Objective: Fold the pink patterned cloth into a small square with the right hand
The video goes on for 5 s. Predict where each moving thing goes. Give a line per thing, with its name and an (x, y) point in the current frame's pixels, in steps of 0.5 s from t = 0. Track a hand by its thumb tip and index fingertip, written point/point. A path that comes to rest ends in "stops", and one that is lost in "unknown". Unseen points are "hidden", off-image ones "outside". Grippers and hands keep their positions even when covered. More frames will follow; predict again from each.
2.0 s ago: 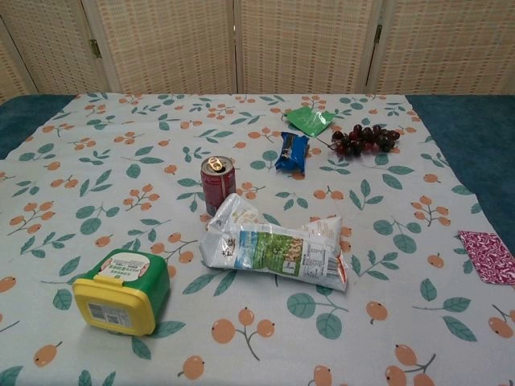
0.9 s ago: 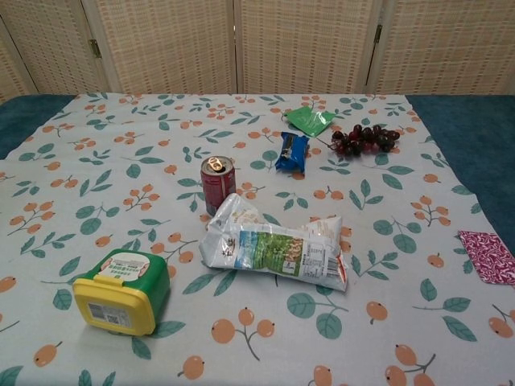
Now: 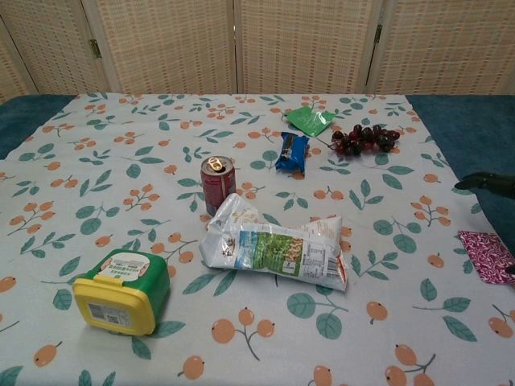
pink patterned cloth piece: (488, 257) (488, 257) (481, 244) (468, 223) (467, 216) (467, 216) (467, 214) (464, 204) stops
pink patterned cloth piece: hidden hidden hidden (480, 244) (478, 236) (478, 236) (478, 236) stops
right robot hand: (505, 269)/(455, 187) (501, 281)/(449, 198) (488, 268)/(441, 191) (471, 240)/(432, 176) (468, 231)/(428, 162) (485, 244)/(439, 170) (477, 236)/(435, 167) (475, 221)/(437, 155) (481, 208)/(450, 145) (503, 211)/(492, 161) (501, 235)/(488, 190)

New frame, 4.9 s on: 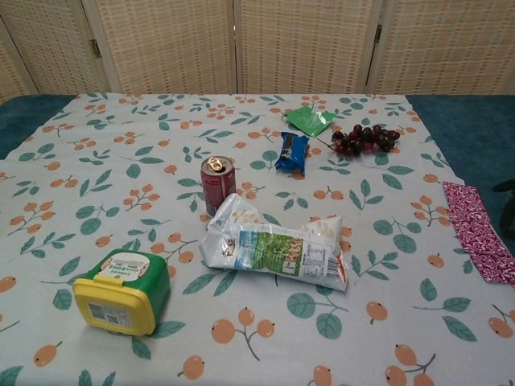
pink patterned cloth piece: (476, 232) (476, 232) (475, 232) (474, 232) (474, 232) (464, 230) (448, 227) (426, 221) (421, 220) stops
right robot hand: (506, 234)/(492, 189) (481, 240)/(472, 195) (461, 241)/(453, 193) (495, 235)/(486, 190) (495, 233)/(491, 191) (479, 234)/(476, 191) (458, 233)/(456, 189) (439, 223)/(437, 181) (473, 248)/(457, 182) (509, 277)/(479, 190) (497, 282)/(467, 198)

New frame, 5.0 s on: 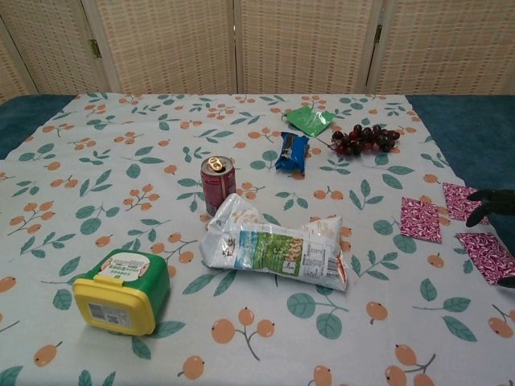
pink patterned cloth piece: (489, 258) (489, 257) (491, 257) (490, 219) (473, 200) (465, 195) (462, 201) stops
right robot hand: (497, 282)/(467, 198) (498, 284)/(470, 201) (505, 283)/(474, 201) (501, 235)/(483, 168) (478, 216)/(476, 158) (468, 213)/(471, 158) (464, 216)/(459, 173) (451, 216)/(443, 174) (419, 238)/(410, 193) (421, 240)/(415, 195) (420, 241)/(415, 197)

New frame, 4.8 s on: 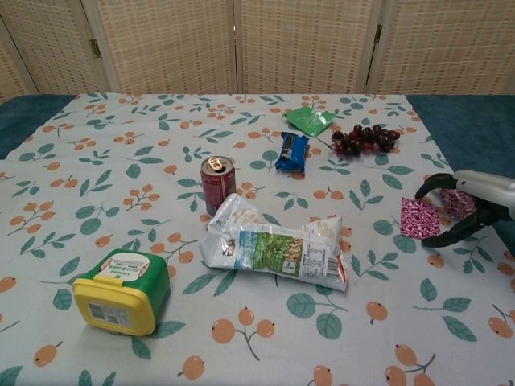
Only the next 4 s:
pink patterned cloth piece: (421, 220) (417, 219) (422, 213) (459, 190) (473, 194) (467, 199) (462, 203) stops
right robot hand: (421, 242)/(415, 197) (418, 239)/(414, 198) (424, 231)/(421, 193) (463, 209)/(457, 171) (478, 211)/(471, 176) (472, 215)/(464, 177) (469, 218)/(458, 178) outside outside

